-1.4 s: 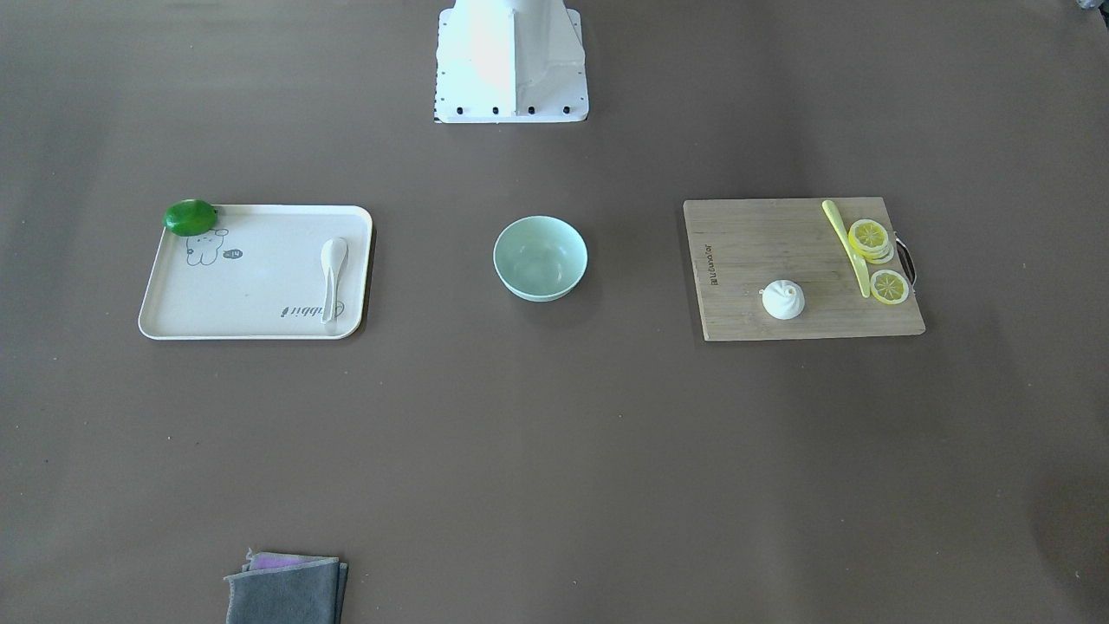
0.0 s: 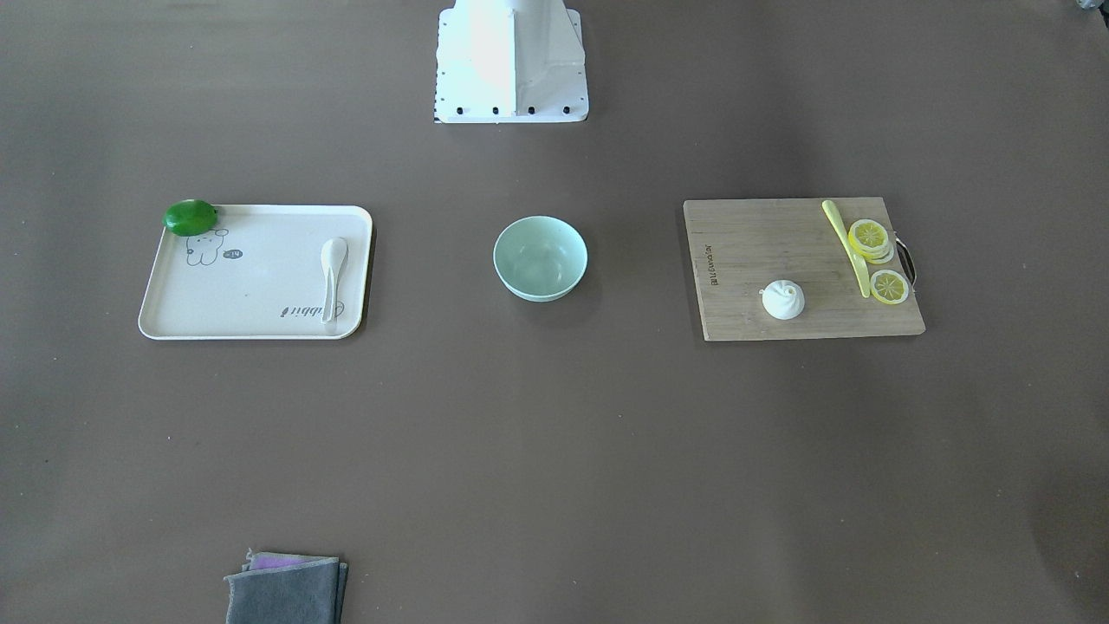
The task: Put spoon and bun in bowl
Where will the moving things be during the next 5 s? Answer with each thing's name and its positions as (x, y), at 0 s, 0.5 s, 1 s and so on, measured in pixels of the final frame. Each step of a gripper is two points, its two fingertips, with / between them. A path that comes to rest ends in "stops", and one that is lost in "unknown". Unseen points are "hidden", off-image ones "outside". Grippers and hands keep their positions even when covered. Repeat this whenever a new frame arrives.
robot's left gripper: outside outside outside outside/(1105, 206) (1067, 270)/(1005, 245) (973, 309)/(909, 284) (957, 311)/(894, 286) stops
robot's right gripper: outside outside outside (178, 269)/(104, 276) (318, 257)/(252, 261) (344, 252)/(283, 256) (346, 272)/(303, 274) (347, 278)/(311, 279) (345, 280)/(313, 281) (342, 280)/(319, 281) (343, 279)/(328, 279)

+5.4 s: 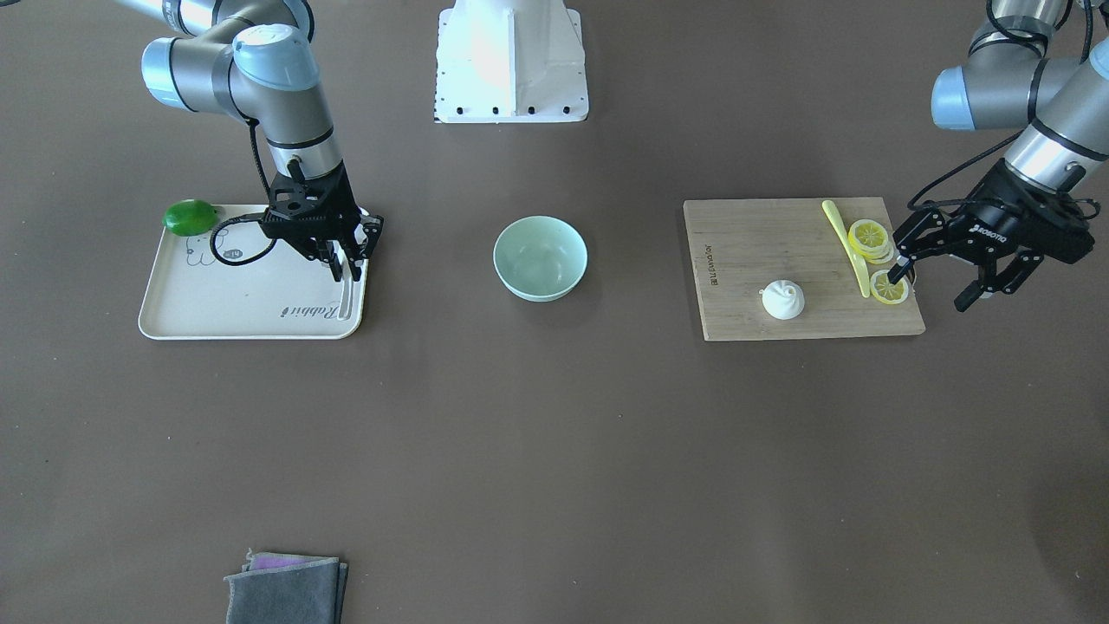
white ceramic spoon: (348, 274) (427, 273) (505, 272) (522, 272) stops
white steamed bun: (783, 300) (783, 300) (783, 300) (783, 300) (783, 300) (783, 300) (783, 300) (783, 300) (762, 304) (731, 309) (687, 301)
robot's left gripper: (955, 306)/(893, 281) (954, 305)/(892, 280) (952, 305)/(890, 280) (948, 306)/(887, 280) (948, 306)/(886, 280) (937, 305)/(876, 280) (863, 307)/(803, 287) (825, 305)/(768, 288) (811, 308)/(769, 296) (763, 310)/(750, 306) (657, 299)/(648, 295)
robot's right gripper: (357, 278)/(342, 278) (430, 265)/(416, 263) (521, 270)/(507, 266) (533, 263)/(520, 258) (538, 259)/(516, 253) (543, 266)/(486, 253) (449, 284)/(378, 277) (349, 285)/(271, 288) (339, 285)/(260, 288) stops

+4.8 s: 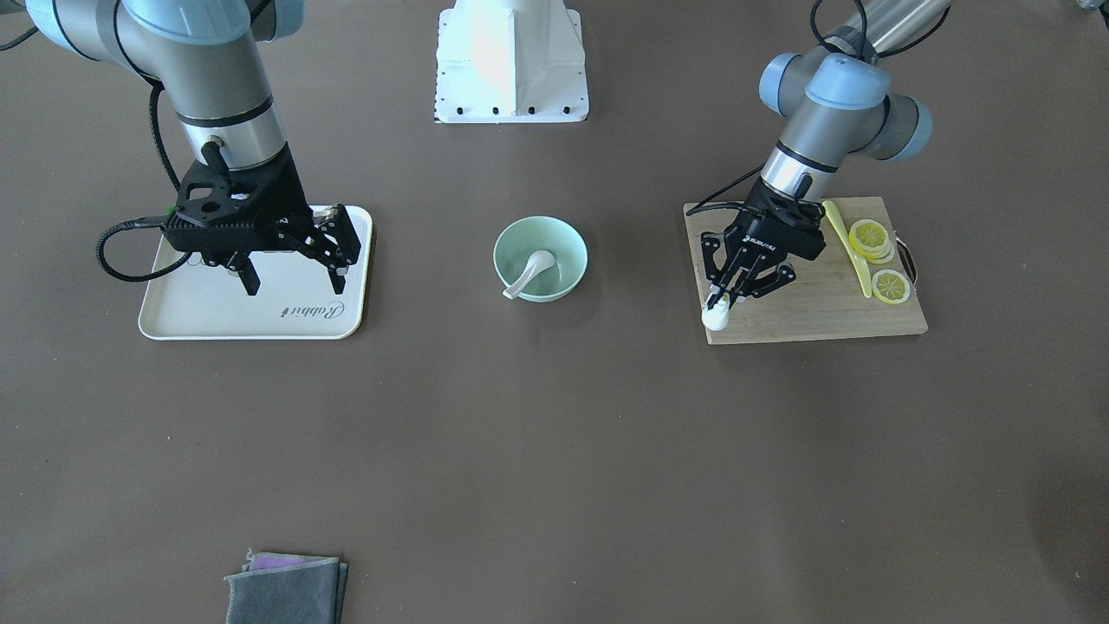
white steamed bun: (716, 312) (659, 289) (602, 267) (546, 245) (551, 252) (557, 260) stops
robot's left gripper: (719, 311)/(707, 307) (590, 272)/(583, 269) (544, 249)/(523, 238) (562, 251)/(510, 221) (564, 252)/(511, 221) (669, 290)/(611, 262) (930, 289)/(867, 260) outside outside outside outside
robot's right gripper: (337, 286)/(258, 288) (338, 286)/(259, 288) (338, 287)/(259, 289) (339, 286)/(260, 288) (339, 286)/(260, 288) (281, 292)/(199, 293) (82, 286)/outside outside outside outside outside

